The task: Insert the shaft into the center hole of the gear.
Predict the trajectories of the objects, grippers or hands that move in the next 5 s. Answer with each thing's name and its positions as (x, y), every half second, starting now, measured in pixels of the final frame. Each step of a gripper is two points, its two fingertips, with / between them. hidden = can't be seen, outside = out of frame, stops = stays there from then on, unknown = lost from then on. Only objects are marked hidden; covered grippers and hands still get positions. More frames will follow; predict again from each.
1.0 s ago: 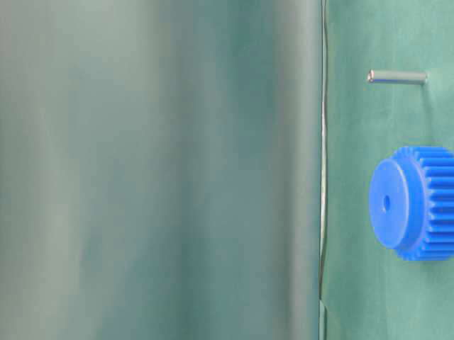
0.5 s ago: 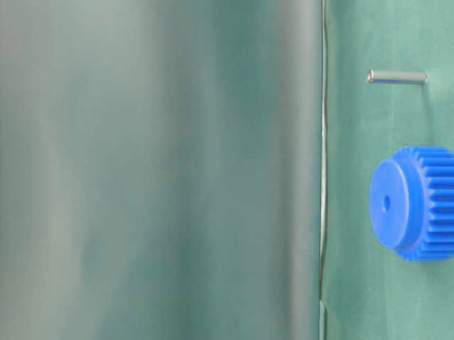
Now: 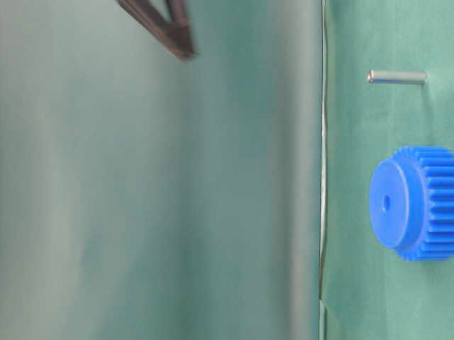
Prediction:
silver metal shaft: (397, 77) (397, 77) (395, 79) (392, 80) (332, 86) (297, 97) (306, 137) (333, 177) (355, 210) (355, 210) (357, 206)
black robot gripper: (194, 55)/(184, 58) (353, 79)/(326, 82) (370, 78)/(354, 79) (388, 77)/(381, 76) (325, 82)/(319, 81) (290, 93)/(285, 92) (299, 134)/(294, 132) (327, 176)/(322, 174) (350, 211)/(345, 208) (350, 211)/(345, 208) (351, 205)/(346, 202)

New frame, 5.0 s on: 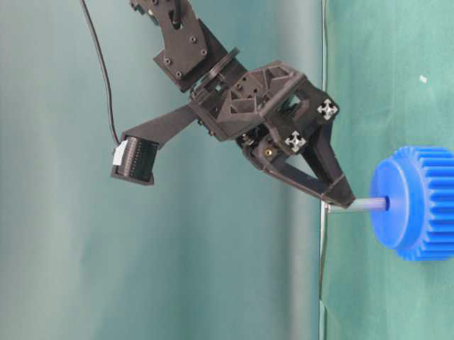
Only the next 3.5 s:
silver metal shaft: (357, 205) (358, 203) (344, 202) (329, 201) (357, 206) (389, 205) stops
black robot gripper: (351, 205)/(346, 202) (355, 202)/(350, 200) (341, 200)/(336, 198) (326, 199)/(321, 197) (354, 205)/(349, 202) (386, 203)/(381, 201) stops

